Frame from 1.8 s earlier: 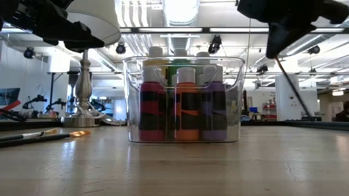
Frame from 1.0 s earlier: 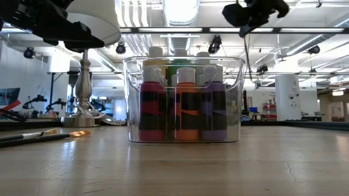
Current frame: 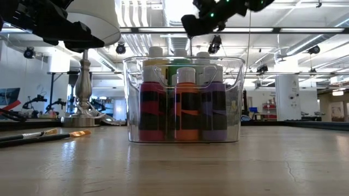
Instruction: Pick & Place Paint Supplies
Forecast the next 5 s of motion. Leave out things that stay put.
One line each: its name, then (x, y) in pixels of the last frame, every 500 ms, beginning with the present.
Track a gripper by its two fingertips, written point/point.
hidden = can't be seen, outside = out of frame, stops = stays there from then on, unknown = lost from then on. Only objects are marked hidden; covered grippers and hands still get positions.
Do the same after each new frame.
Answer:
thin black paintbrush with copper ferrule: (191, 57) (191, 68) hidden hidden hidden hidden hidden hidden hidden hidden hidden
robot's right gripper: (189, 35)/(189, 35) (187, 46)/(187, 46) (188, 52)/(188, 52) (181, 67)/(181, 67) (182, 71)/(182, 71) (183, 75)/(183, 75) (183, 77)/(185, 76) (184, 58)/(189, 57) (203, 45)/(207, 46) (227, 28)/(230, 31) outside

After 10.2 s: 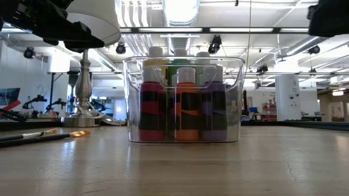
black paintbrush: hidden hidden (310, 82) (262, 73) (225, 64) (198, 58) hidden hidden hidden hidden hidden
robot's right gripper: outside (332, 100)/(332, 100) (274, 71)/(274, 71) (244, 62)/(244, 62) (215, 46)/(215, 46) (192, 37)/(192, 37) (181, 45)/(181, 45) (179, 55)/(179, 55) (178, 65)/(178, 65) (177, 73)/(177, 73) (177, 76)/(177, 76)

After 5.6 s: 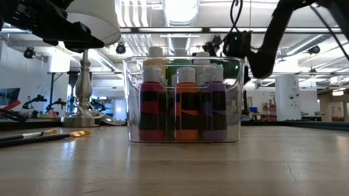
robot's left gripper: (103, 44)/(92, 37) (103, 44)/(92, 38) (103, 44)/(92, 37) (103, 44)/(92, 38) (103, 44)/(92, 37) (95, 60)/(86, 50) (96, 60)/(86, 50) (114, 21)/(112, 10) (114, 6)/outside (112, 5)/outside outside
robot's right gripper: (177, 70)/(179, 72) (204, 47)/(205, 49) (246, 53)/(246, 53) (267, 58)/(267, 58) (273, 66)/(273, 66) stops

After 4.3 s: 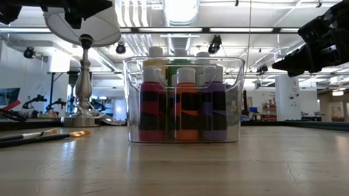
robot's left gripper: (112, 2)/outside (112, 2)/outside outside outside outside (120, 2)/outside (90, 20)/(102, 16) (63, 54)/(77, 55) (48, 77)/(66, 79) (53, 96)/(72, 96) (45, 114)/(65, 114)

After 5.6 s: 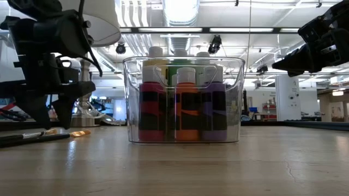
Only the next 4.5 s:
robot's left gripper: (49, 128)/(67, 128) (44, 133)/(61, 133) (49, 133)/(65, 132) (48, 133)/(64, 133) (49, 133)/(61, 133) (51, 133)/(59, 133) (50, 134)/(58, 134) (50, 134)/(57, 134) (54, 132)/(55, 132) (55, 131)/(56, 131)

